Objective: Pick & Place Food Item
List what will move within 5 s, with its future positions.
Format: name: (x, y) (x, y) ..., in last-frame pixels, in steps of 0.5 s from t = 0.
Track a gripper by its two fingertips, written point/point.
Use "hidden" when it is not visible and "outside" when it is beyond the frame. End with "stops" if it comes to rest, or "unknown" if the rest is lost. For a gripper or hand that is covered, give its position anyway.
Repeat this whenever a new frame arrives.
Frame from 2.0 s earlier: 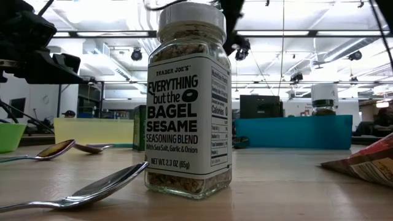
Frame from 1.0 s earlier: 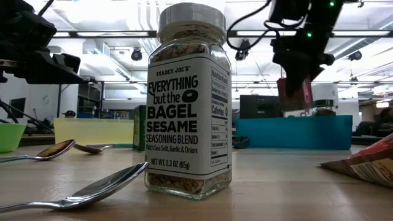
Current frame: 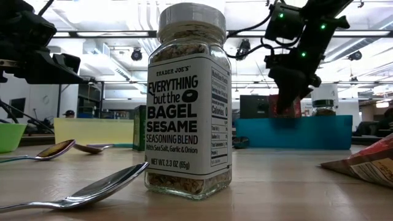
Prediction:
red spice container: (286, 114) (285, 123) (285, 128) stops
robot's right gripper: (278, 112)/(284, 111) (280, 126)/(285, 124) (280, 127)/(285, 125) (280, 127)/(285, 125) (279, 127)/(286, 125) (262, 93)/(270, 95) (235, 57)/(245, 64) (183, 49)/(202, 60) (140, 82)/(167, 86) (129, 95)/(157, 96) (134, 112)/(162, 112)

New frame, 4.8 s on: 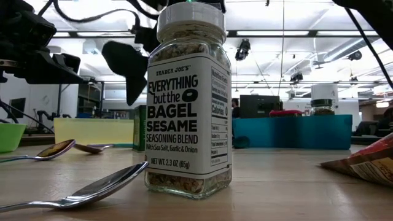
green spice tin: (146, 128) (146, 128) (146, 128) (147, 128) (148, 128) (149, 128) (149, 128) (149, 128) (148, 122) (150, 96) hidden
robot's right gripper: (131, 102)/(159, 102) (133, 114)/(160, 114) (133, 115)/(160, 116) (136, 116)/(160, 115) (148, 124)/(157, 123) (148, 124)/(158, 124) (148, 125)/(157, 124) (148, 125)/(157, 124) (148, 116)/(157, 116) (149, 91)/(158, 92) (172, 61)/(179, 63)

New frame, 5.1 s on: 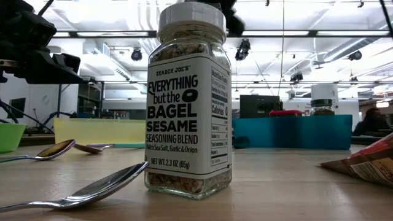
green spice tin: hidden (225, 60) (247, 65) (265, 82) (282, 105) (296, 121) (305, 127) (308, 129) stops
robot's right gripper: (180, 53)/(187, 55) (222, 51)/(227, 54) (249, 55)/(254, 57) (260, 77)/(265, 78) (278, 101)/(283, 100) (287, 115)/(292, 115) (293, 125)/(298, 125) (290, 125)/(300, 124) (285, 120)/(297, 120) (271, 85)/(281, 90) (249, 24)/(245, 39)

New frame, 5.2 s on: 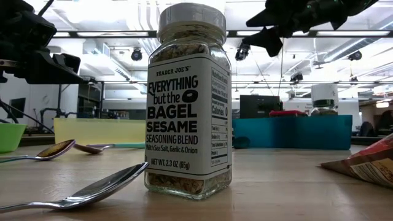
robot's right gripper: (245, 24)/(242, 40) outside/(243, 11) outside outside outside outside outside outside outside/(207, 26) outside/(207, 37) outside/(175, 52)

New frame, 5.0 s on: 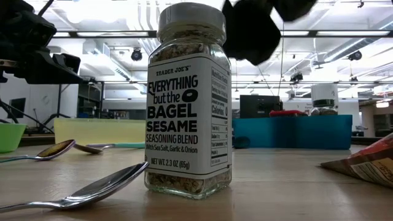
bagel seasoning jar with white lid: (189, 101) (189, 102) (190, 102) (192, 103) (190, 102) (211, 66) (231, 14) (249, 28) (258, 52) (255, 68) (255, 87)
robot's right gripper: outside/(175, 52) (165, 30)/(191, 80) (164, 34)/(191, 80) (174, 50)/(187, 73) (175, 51)/(187, 73) (193, 16)/(199, 45) outside (245, 8)/(247, 16) (250, 33)/(254, 37) (245, 52)/(252, 55) (245, 76)/(252, 77)

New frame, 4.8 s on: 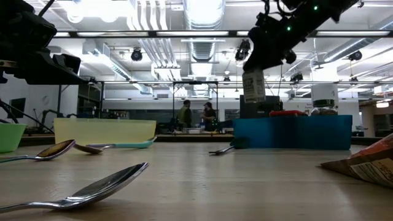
bagel seasoning jar with white lid: (254, 80) (256, 98) (259, 115) (261, 125) stops
robot's right gripper: (244, 69)/(251, 70) (252, 91)/(259, 93) (256, 106)/(263, 107) (252, 113)/(260, 114) (252, 114)/(263, 116) (250, 99)/(260, 101) (247, 65)/(252, 72) (253, 37)/(250, 50) (253, 30)/(245, 43) (263, 36)/(246, 46) outside/(273, 29)

